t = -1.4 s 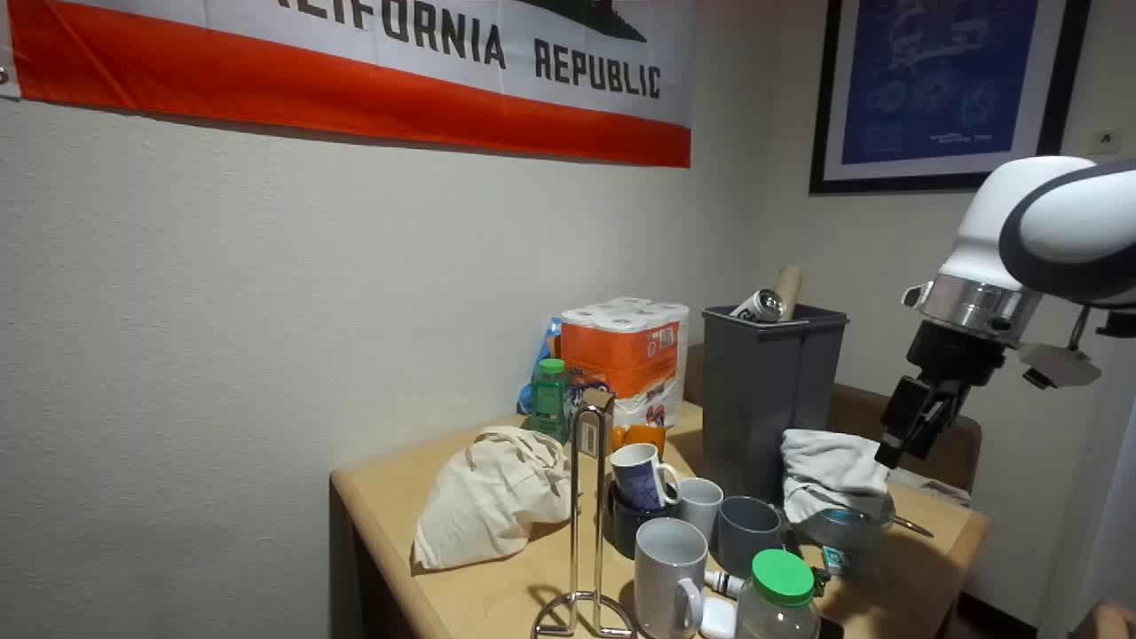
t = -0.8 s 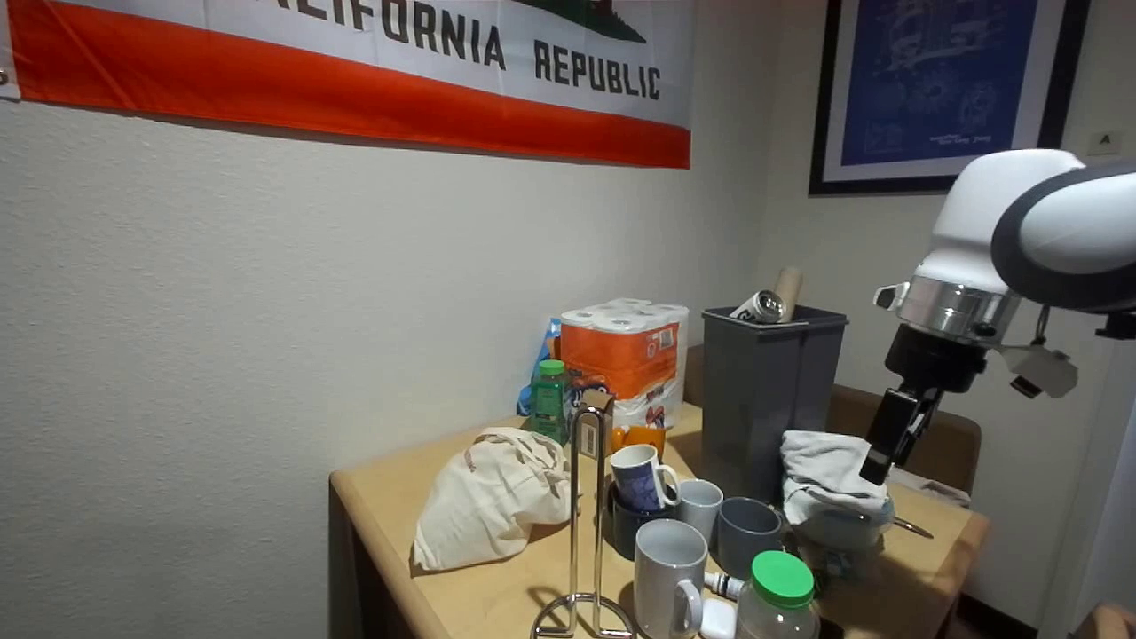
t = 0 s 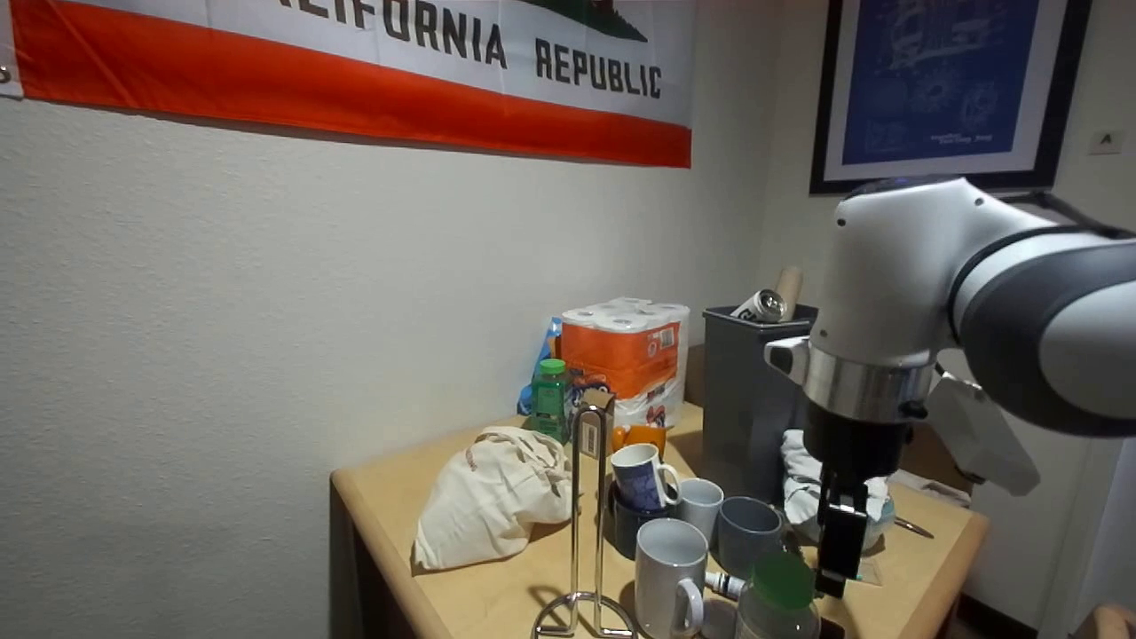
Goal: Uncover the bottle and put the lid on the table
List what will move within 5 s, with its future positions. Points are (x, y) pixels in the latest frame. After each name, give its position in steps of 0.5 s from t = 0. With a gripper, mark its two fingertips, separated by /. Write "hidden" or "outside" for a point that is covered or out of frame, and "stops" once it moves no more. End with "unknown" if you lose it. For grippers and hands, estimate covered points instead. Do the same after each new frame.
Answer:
green bottle lid: (783, 575) (783, 575) (783, 575) (780, 574) (775, 572) (761, 560) (741, 580) hidden hidden hidden hidden
gripper: (829, 521)/(828, 584) (798, 526)/(797, 593) (787, 544)/(786, 612) (786, 560)/(785, 614) (781, 559)/(780, 606) (762, 544)/(759, 587) (743, 558)/(740, 602) (728, 626)/outside outside outside (662, 578)/outside

